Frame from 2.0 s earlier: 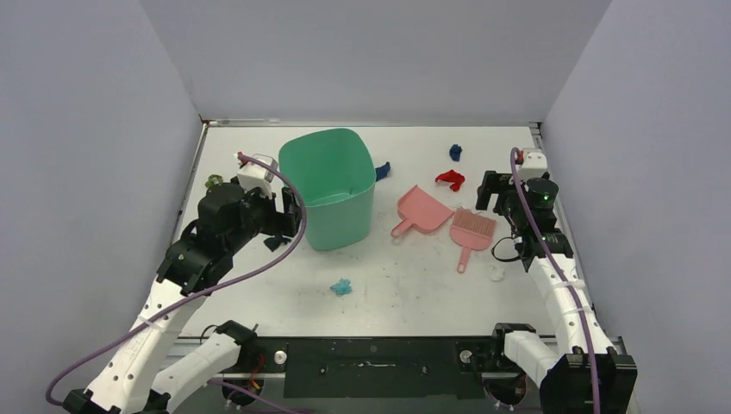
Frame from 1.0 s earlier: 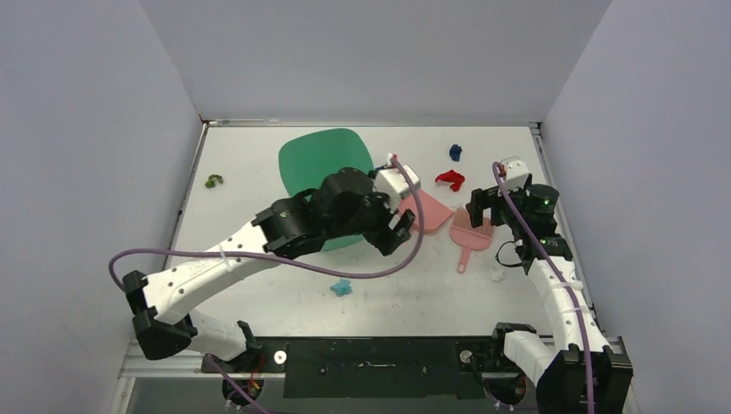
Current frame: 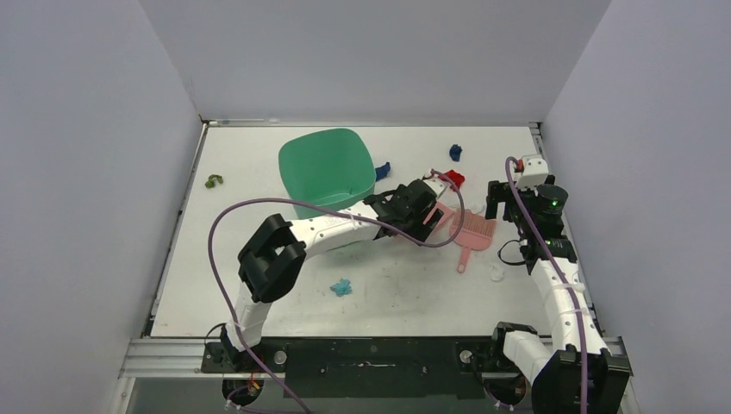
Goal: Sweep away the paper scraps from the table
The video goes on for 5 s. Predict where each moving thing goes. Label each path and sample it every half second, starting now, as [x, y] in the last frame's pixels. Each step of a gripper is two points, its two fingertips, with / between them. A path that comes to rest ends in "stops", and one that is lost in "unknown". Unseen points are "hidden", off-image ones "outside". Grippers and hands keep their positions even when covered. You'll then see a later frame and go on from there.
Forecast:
pink hand brush: [471, 234] [471, 234] [471, 234] [471, 234] [472, 235] [477, 236] [466, 248] [445, 265] [444, 264] [441, 265] [438, 268]
robot's left gripper: [400, 219]/[422, 235] [400, 217]/[420, 230] [400, 218]/[419, 231] [445, 242]/[462, 258] [450, 251]/[466, 263] [464, 253]/[475, 261] [445, 267]/[451, 270] [432, 298]/[437, 299] [419, 286]/[435, 291] [360, 275]/[380, 285] [352, 267]/[373, 278]
robot's right gripper: [489, 197]/[525, 193] [491, 197]/[528, 193] [488, 203]/[523, 199] [500, 203]/[536, 203] [508, 203]/[545, 205] [510, 202]/[547, 205] [510, 203]/[547, 205] [507, 203]/[545, 202] [497, 232]/[530, 215] [439, 273]/[452, 241] [425, 288]/[433, 254]

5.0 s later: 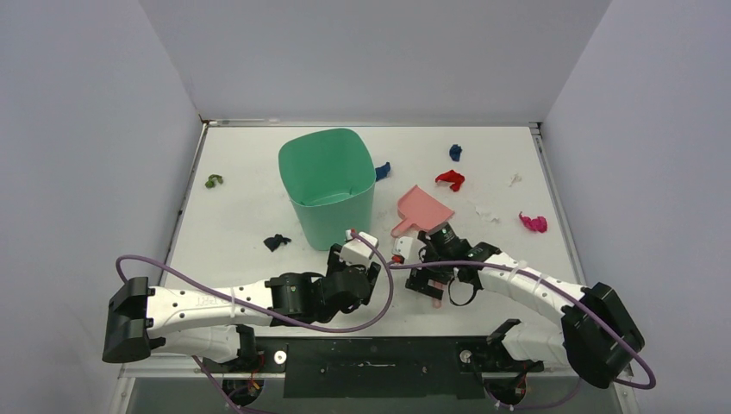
pink hand brush: [437, 269] [448, 270] [444, 256] [445, 256] [445, 257] [444, 259] [436, 267] [424, 275] [423, 275] [424, 278] [426, 288]
robot's left gripper: [352, 267]/[373, 278] [351, 263]/[373, 274] [353, 263]/[374, 274] [355, 265]/[376, 277] [356, 266]/[376, 278] [362, 270]/[380, 286] [390, 296]/[397, 320] [417, 300]/[422, 322] [425, 294]/[428, 306] [429, 289]/[430, 291] [417, 280]/[418, 283]
robot's right gripper: [425, 288]/[433, 254] [444, 277]/[455, 246] [475, 280]/[489, 250] [476, 285]/[483, 260] [475, 276]/[481, 259] [475, 276]/[477, 269] [472, 277]/[473, 270] [459, 279]/[459, 272] [458, 283]/[459, 277] [458, 285]/[458, 279] [451, 263]/[452, 240]

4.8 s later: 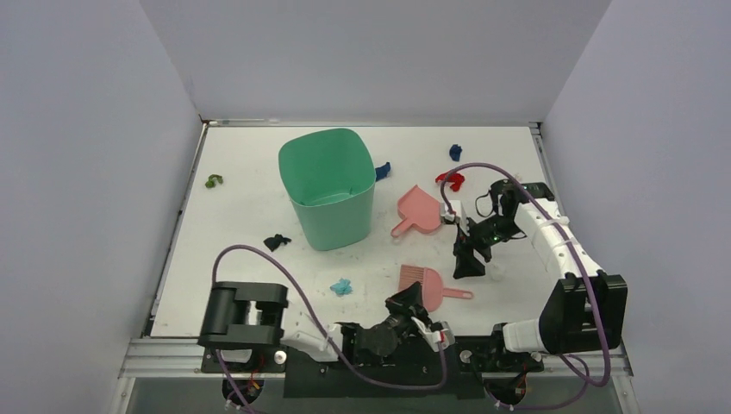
pink hand brush: [426, 288] [426, 288] [426, 288] [425, 288] [424, 286] [416, 287] [412, 286] [408, 281] [405, 289] [400, 300] [405, 298]
robot's left gripper: [421, 283]/[422, 285] [402, 288]/[413, 314] [389, 292]/[404, 318] [388, 294]/[404, 319] [389, 294]/[401, 319] [400, 295]/[405, 322] [412, 292]/[413, 304] [406, 283]/[407, 286] [394, 287]/[396, 291] [389, 303]/[392, 308] [393, 301]/[396, 305]
robot's right gripper: [454, 276]/[453, 255] [458, 286]/[460, 263] [458, 295]/[458, 271] [457, 298]/[457, 279] [454, 292]/[454, 285] [445, 287]/[444, 281] [446, 295]/[445, 289] [445, 279]/[444, 261] [444, 275]/[440, 246] [442, 286]/[437, 256] [441, 291]/[436, 265]

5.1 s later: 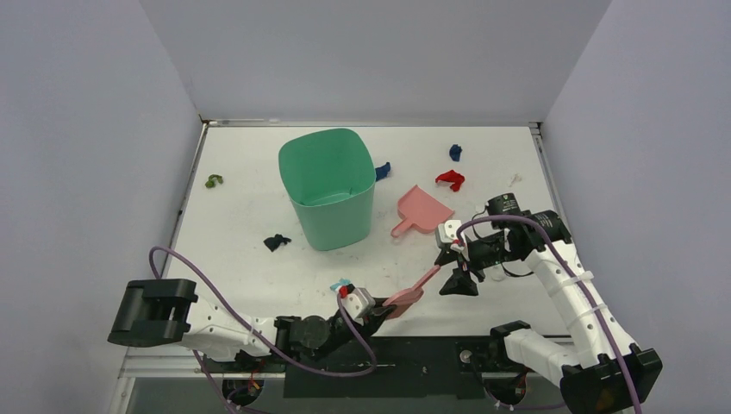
pink hand brush: [407, 297] [411, 300] [412, 300] [412, 299] [411, 295] [423, 268] [463, 227] [479, 225] [480, 229] [485, 224] [494, 214]
pink dustpan: [421, 212] [421, 212] [421, 212] [421, 212] [421, 212] [421, 212] [421, 212] [421, 212] [421, 212] [423, 218] [426, 231]
robot's left gripper: [394, 301]/[397, 304] [398, 299]/[400, 303] [399, 299]/[402, 303] [398, 298]/[401, 302] [396, 297]/[399, 300] [379, 259]/[401, 279] [385, 231]/[408, 251] [398, 216]/[419, 234] [394, 227]/[408, 240] [398, 234]/[404, 240] [393, 255]/[399, 262]
robot's right gripper: [439, 291]/[434, 266] [436, 291]/[431, 270] [430, 289]/[427, 274] [427, 286]/[426, 281] [427, 285]/[425, 280] [440, 247]/[440, 243] [478, 216]/[480, 213] [492, 221]/[495, 218] [492, 224]/[495, 221] [492, 225]/[495, 222] [502, 215]/[506, 212]

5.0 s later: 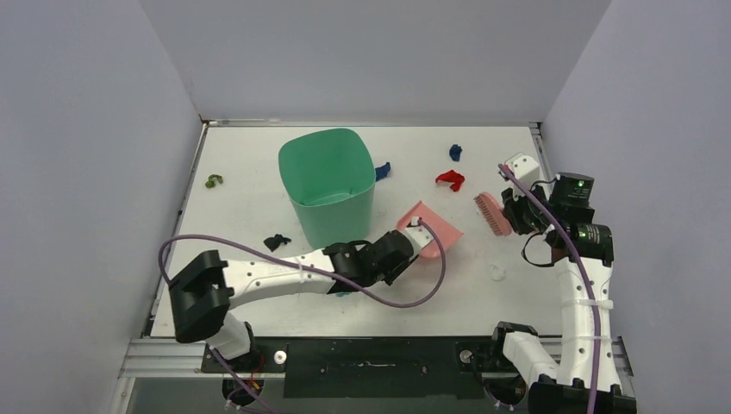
pink hand brush: [495, 213] [468, 215] hidden hidden hidden hidden [219, 198] [233, 184] [227, 192] [228, 197] [235, 207]
pink dustpan: [426, 232] [377, 208] [278, 195] [179, 182] [129, 175] [140, 170] [160, 168] [191, 173] [202, 177] [202, 178] [196, 182]
robot's left gripper: [391, 257]/[398, 265] [342, 250]/[351, 258] [250, 224]/[263, 228] [185, 232]/[198, 229] [154, 232]/[167, 228] [149, 229]/[162, 225] [172, 229]/[184, 227] [196, 232]/[208, 231] [204, 235]/[216, 235] [204, 236]/[216, 236] [198, 239]/[210, 239]
robot's right gripper: [504, 211]/[508, 209] [480, 211]/[483, 207] [405, 244]/[405, 240] [308, 290]/[306, 285] [252, 265]/[250, 260] [226, 221]/[224, 217] [221, 215]/[219, 211] [239, 202]/[238, 200] [236, 208]/[235, 206] [238, 213]/[237, 211] [241, 220]/[240, 217]

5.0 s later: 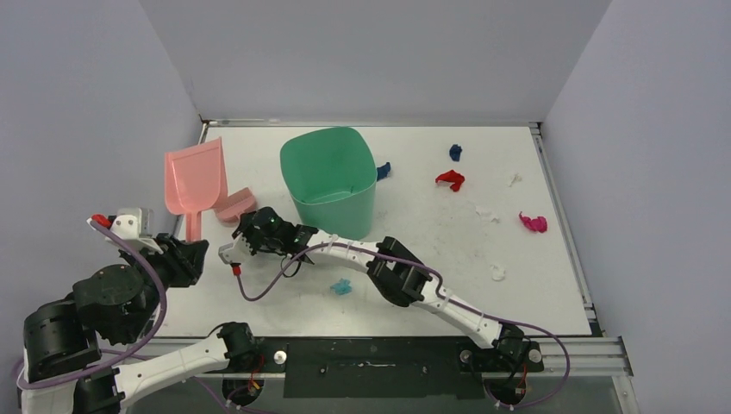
pink hand brush: [235, 208] [252, 247] hidden hidden [419, 266] [419, 280] [420, 242] [420, 185] [385, 148] [389, 155] [404, 169]
pink dustpan: [195, 182] [187, 185] [209, 181] [252, 183] [290, 175] [308, 180] [336, 211] [368, 249] [378, 284] [375, 296] [372, 298]
light blue paper scrap: [340, 287] [340, 287] hidden [403, 295] [403, 295] hidden hidden [423, 245] stops
black paper scrap: hidden hidden hidden hidden hidden [420, 255] [428, 254] [438, 252] stops
dark blue paper scrap: [380, 172] [380, 172] [380, 172] [380, 172] [380, 172] [380, 172] [380, 172] [380, 172] [380, 172] [386, 183] [392, 194]
robot's left gripper: [197, 239]/[209, 239] [185, 243]/[197, 243] [205, 236]/[217, 237] [238, 238]/[249, 241] [266, 222]/[277, 227] [276, 224]/[287, 230] [293, 248]/[301, 257] [321, 277]/[326, 289] [330, 299]/[334, 310] [329, 315]/[334, 326] [330, 317]/[336, 327]
robot's right gripper: [242, 221]/[240, 218] [272, 263]/[268, 260] [351, 290]/[347, 287] [414, 265]/[410, 261] [424, 253]/[423, 248] [420, 267]/[420, 264] [441, 239]/[442, 237] [444, 175]/[446, 173] [396, 140]/[399, 140] [397, 147]/[400, 148] [436, 179]/[439, 180]

